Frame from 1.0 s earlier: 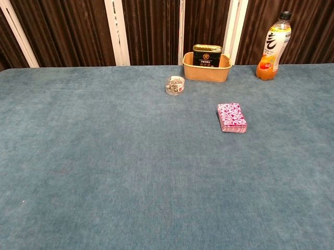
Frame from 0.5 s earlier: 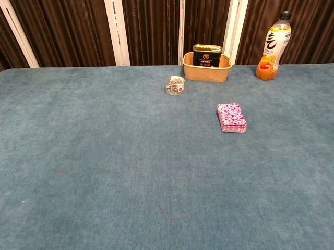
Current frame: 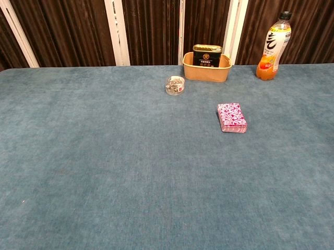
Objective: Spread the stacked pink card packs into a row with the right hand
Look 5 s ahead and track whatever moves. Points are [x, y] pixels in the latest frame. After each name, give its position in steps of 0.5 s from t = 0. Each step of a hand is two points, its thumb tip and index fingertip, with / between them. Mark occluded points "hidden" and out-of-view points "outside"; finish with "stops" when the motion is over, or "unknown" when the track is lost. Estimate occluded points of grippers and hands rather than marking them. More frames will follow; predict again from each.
pink patterned card pack: [232, 115] [232, 115] [232, 115] [232, 115] [232, 115] [232, 116] [232, 118] [231, 116] [250, 114] [266, 118] [265, 121]
pink patterned card pack: [232, 118] [232, 118] [232, 118] [232, 118] [232, 118] [232, 118] [232, 119] [231, 118] [250, 117] [264, 123] [264, 126]
right robot hand: outside [276, 113]/[256, 68] [250, 120]/[235, 85] [238, 124]/[227, 95] [233, 125]/[224, 98] [233, 129]/[225, 103] [233, 132]/[226, 107] [232, 130]/[226, 105] [251, 130]/[245, 103] [269, 133]/[259, 103] [272, 137]/[260, 105]

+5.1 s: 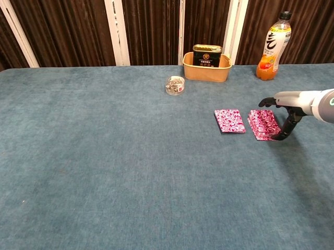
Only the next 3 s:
pink patterned card pack: [265, 122] [265, 122] [265, 123] [269, 120] [284, 118] [309, 124] [310, 131]
right robot hand: [272, 137]/[260, 105] [269, 135]/[258, 105] [266, 136]/[257, 110] [272, 133]/[262, 109] [290, 131]/[278, 107] [314, 137]/[303, 113] [328, 139]/[316, 105]

